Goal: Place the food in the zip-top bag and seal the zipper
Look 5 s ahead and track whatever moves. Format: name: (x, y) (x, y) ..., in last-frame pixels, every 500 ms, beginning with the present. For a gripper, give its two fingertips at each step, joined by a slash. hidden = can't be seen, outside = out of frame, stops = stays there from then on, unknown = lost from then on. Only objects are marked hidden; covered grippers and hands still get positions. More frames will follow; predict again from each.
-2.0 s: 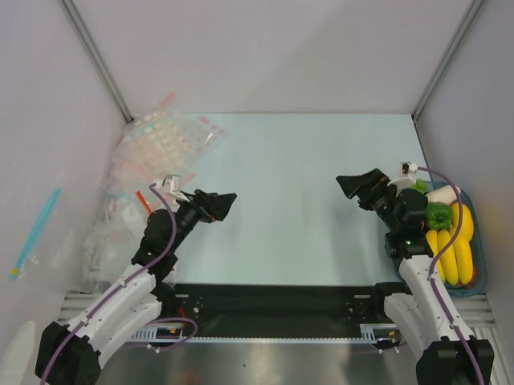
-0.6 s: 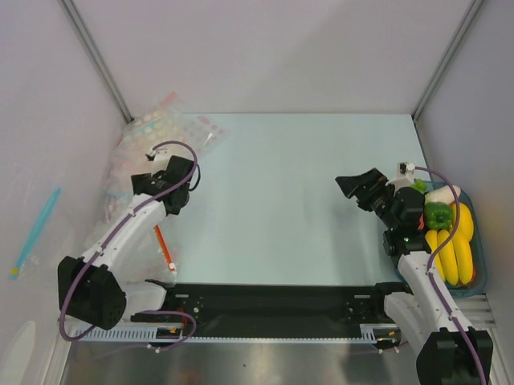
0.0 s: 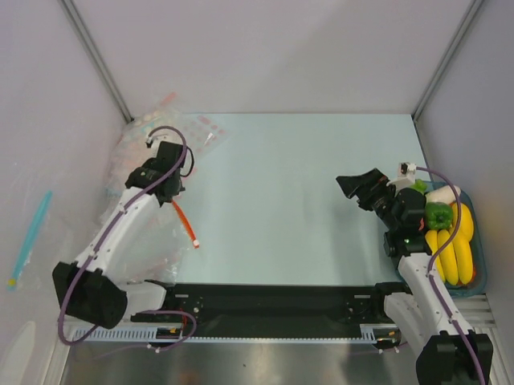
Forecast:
clear zip-top bag with orange zipper: (149, 230) (210, 205) (230, 214) (237, 216) (241, 217) (245, 218) (248, 218) (255, 216) (271, 205) (281, 201) (284, 200)
robot's left gripper: (167, 189)/(167, 189) (241, 174)/(241, 174) (252, 190)/(252, 190) (250, 189)/(250, 189) (259, 193)/(259, 193) (263, 197)/(263, 197) (266, 199)/(266, 199) (261, 195)/(271, 198) (241, 184)/(263, 192) (250, 187)/(271, 195) (260, 190)/(277, 199)
robot's right gripper: (339, 177)/(354, 186) (315, 187)/(329, 188) (280, 208)/(289, 203) (269, 213)/(283, 201) (263, 223)/(273, 212) (256, 228)/(267, 217) (254, 226)/(265, 216) (262, 218)/(262, 218) (272, 208)/(272, 208) (280, 203)/(280, 203) (282, 202)/(282, 202)

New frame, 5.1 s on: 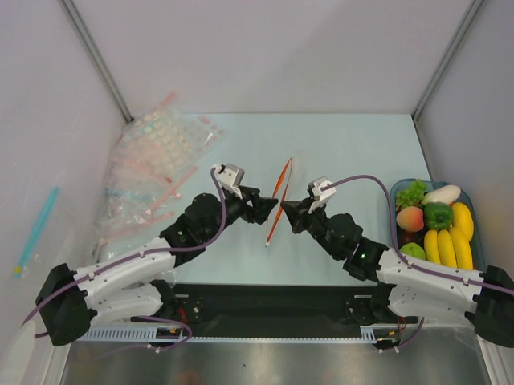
clear zip-top bag with orange zipper: (284, 200) (284, 199) (277, 193) (278, 196) (279, 201) (280, 204) (282, 200) (283, 201) (282, 201) (276, 201) (272, 199)
robot's left gripper: (261, 191)/(277, 200) (276, 198)/(276, 198) (256, 185)/(256, 185) (261, 190)/(261, 190) (274, 197)/(274, 197) (279, 201)/(279, 201) (266, 192)/(266, 192) (270, 191)/(281, 196) (276, 194)/(289, 201) (270, 194)/(270, 194) (253, 183)/(253, 183)
robot's right gripper: (282, 202)/(282, 202) (282, 202)/(282, 202) (295, 194)/(295, 194) (306, 196)/(306, 196) (292, 198)/(305, 198) (287, 202)/(303, 202) (306, 196)/(306, 196) (296, 198)/(296, 198) (295, 198)/(295, 198) (293, 198)/(293, 198) (304, 196)/(304, 196)

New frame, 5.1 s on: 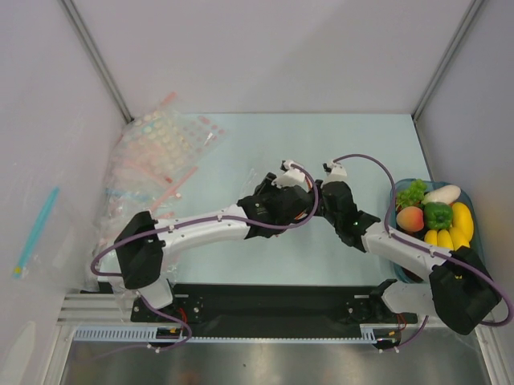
clear zip-top bag with orange zipper: (271, 199) (268, 201) (265, 202) (262, 202) stops
robot's left gripper: (259, 187)/(265, 190) (275, 196)/(284, 202) (277, 198)/(277, 198) stops
robot's right gripper: (302, 197)/(302, 197) (298, 203)/(298, 203) (297, 204)/(297, 204) (294, 199)/(310, 200) (337, 182)/(365, 192) (410, 184)/(433, 210) (420, 190)/(437, 217) (426, 191)/(439, 219) (431, 198)/(440, 223) (442, 206)/(445, 221) (441, 209)/(446, 227)

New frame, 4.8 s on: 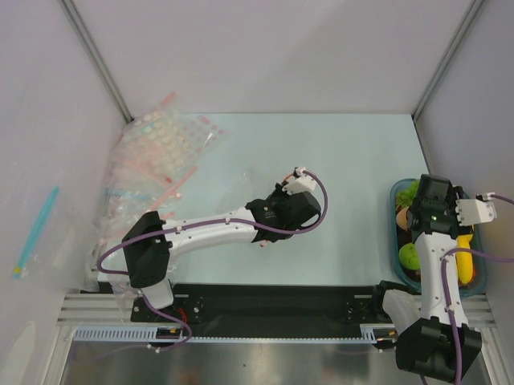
clear zip-top bag with orange zipper: (261, 202) (261, 203) (261, 203) (261, 204) (261, 204) (261, 204) (262, 204) (263, 205) (266, 206) (269, 205) (271, 208)
peach: (410, 219) (410, 219) (410, 219) (410, 219) (410, 219) (409, 220) (409, 220) hidden (394, 191) (334, 188) (301, 199)
robot's right gripper: (442, 203)/(447, 227) (441, 210)/(444, 225) (443, 211)/(444, 221) (439, 205)/(445, 232) (417, 196)/(430, 224) (412, 198)/(427, 224) (411, 204)/(425, 227) (424, 201)/(433, 221) (399, 183)/(415, 197) (332, 180)/(347, 179) (294, 197)/(307, 188)

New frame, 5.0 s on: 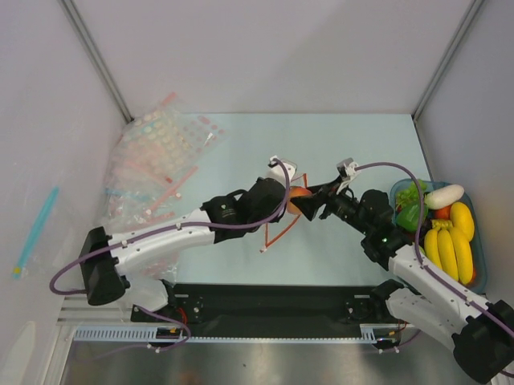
peach: (299, 200) (287, 207) (269, 212) (254, 216) (254, 220) (254, 220) (255, 220) (255, 220) (255, 220) (259, 222) (267, 224)
green bell pepper: (413, 216) (413, 216) (413, 216) (413, 216) hidden hidden hidden hidden (370, 174) (305, 198) (287, 201)
robot's left gripper: (277, 199)/(277, 199) (276, 198)/(276, 198) (272, 195)/(272, 195) (261, 191)/(261, 191) (265, 196)/(265, 196) (265, 196)/(265, 196) (265, 195)/(265, 195) (265, 195)/(265, 195) (266, 195)/(266, 195) (270, 197)/(270, 197) (271, 197)/(271, 197)
robot's right gripper: (293, 197)/(306, 188) (284, 200)/(299, 191) (285, 197)/(304, 186) (354, 174)/(383, 187) (415, 187)/(435, 213) (406, 198)/(426, 222) (405, 204)/(423, 225) (414, 200)/(427, 218) (370, 169)/(386, 180) (288, 200)/(302, 191) (277, 205)/(289, 193)

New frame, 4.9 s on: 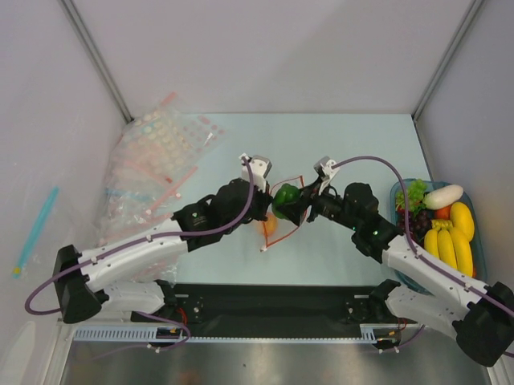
clear zip-top bag with orange zipper: (276, 211) (278, 210) (280, 209) (282, 209) (274, 205) (265, 205) (266, 206) (264, 204) (261, 206) stops
peach: (267, 224) (268, 225) (269, 227) (271, 229) (265, 228) (250, 230) (255, 230) (253, 227) (246, 227) stops
green bell pepper: (287, 201) (286, 202) (285, 203) (283, 205) (267, 201) hidden (253, 205) (250, 202) hidden hidden hidden
robot's left gripper: (272, 198)/(272, 198) (272, 197)/(272, 197) (278, 201)/(278, 201) (276, 199)/(276, 199) (259, 192)/(259, 192) (255, 189)/(255, 189) (260, 193)/(260, 193) (254, 192)/(254, 192) (255, 191)/(255, 191) (259, 193)/(259, 193) (259, 193)/(259, 193)
robot's right gripper: (277, 206)/(289, 194) (277, 201)/(291, 191) (269, 208)/(284, 199) (269, 201)/(290, 190) (283, 194)/(303, 185) (286, 197)/(297, 193) (291, 194)/(291, 194) (288, 196)/(298, 191) (300, 186)/(326, 183) (371, 182)/(389, 208) (411, 213)/(422, 244)

